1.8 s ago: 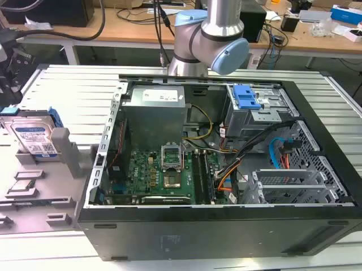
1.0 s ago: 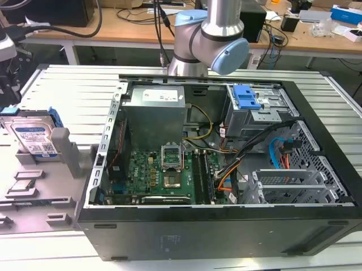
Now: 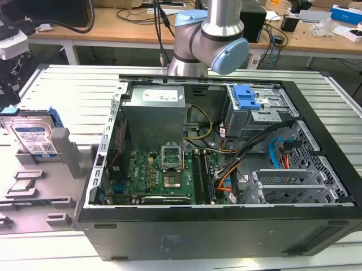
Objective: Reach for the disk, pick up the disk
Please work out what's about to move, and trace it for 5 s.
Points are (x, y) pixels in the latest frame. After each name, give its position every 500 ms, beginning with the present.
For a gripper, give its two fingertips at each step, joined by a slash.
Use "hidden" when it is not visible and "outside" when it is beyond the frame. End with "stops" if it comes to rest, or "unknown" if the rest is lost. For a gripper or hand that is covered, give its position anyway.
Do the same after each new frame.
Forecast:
black two-finger gripper: (18, 104)/(0, 103) (17, 104)/(0, 102) (17, 105)/(0, 101) (16, 105)/(0, 99) (16, 105)/(0, 99) (16, 105)/(0, 98) (15, 105)/(1, 97) (14, 105)/(5, 96) (12, 106)/(9, 96) (10, 106)/(12, 96) (9, 106)/(14, 97)

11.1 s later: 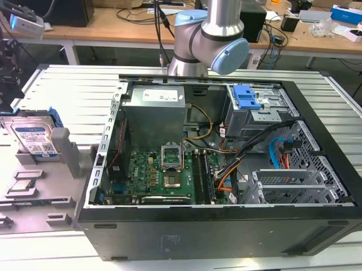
black two-finger gripper: (10, 112)/(22, 98) (11, 114)/(23, 99) (12, 115)/(24, 101) (13, 117)/(24, 103) (14, 119)/(25, 105) (15, 120)/(27, 106) (16, 122)/(27, 108) (18, 124)/(28, 110) (19, 127)/(29, 112) (20, 129)/(30, 115) (21, 131)/(30, 117)

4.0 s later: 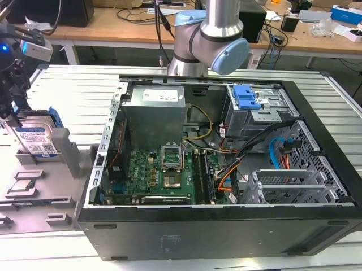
black two-finger gripper: (19, 127)/(29, 112) (20, 129)/(30, 115) (21, 131)/(30, 117) (22, 133)/(31, 119) (22, 133)/(30, 120) (23, 132)/(29, 122) (23, 132)/(28, 123) (24, 132)/(28, 124) (24, 132)/(28, 124) (22, 129)/(26, 122) (20, 126)/(24, 119)

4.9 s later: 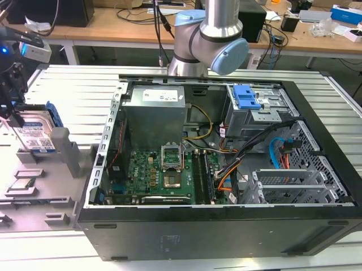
hard disk in blue caddy: (31, 130) (29, 126) (27, 123) (26, 119) (24, 115) (22, 111) (20, 106) (16, 99) (13, 93) (10, 88) (7, 81)
black two-finger gripper: (20, 127)/(24, 120) (18, 123)/(22, 116) (16, 119)/(20, 112) (14, 115)/(18, 108) (12, 111)/(16, 103) (9, 106)/(13, 99) (6, 101)/(10, 94) (2, 93)/(6, 86) (0, 86)/(2, 79) outside outside

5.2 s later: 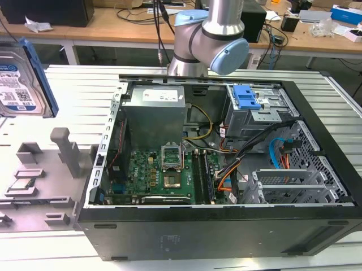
hard disk in blue caddy: (6, 78) (4, 74) (3, 69) (1, 63) (1, 58) (0, 54) (0, 50) (0, 44) (0, 37) (0, 31) (0, 28)

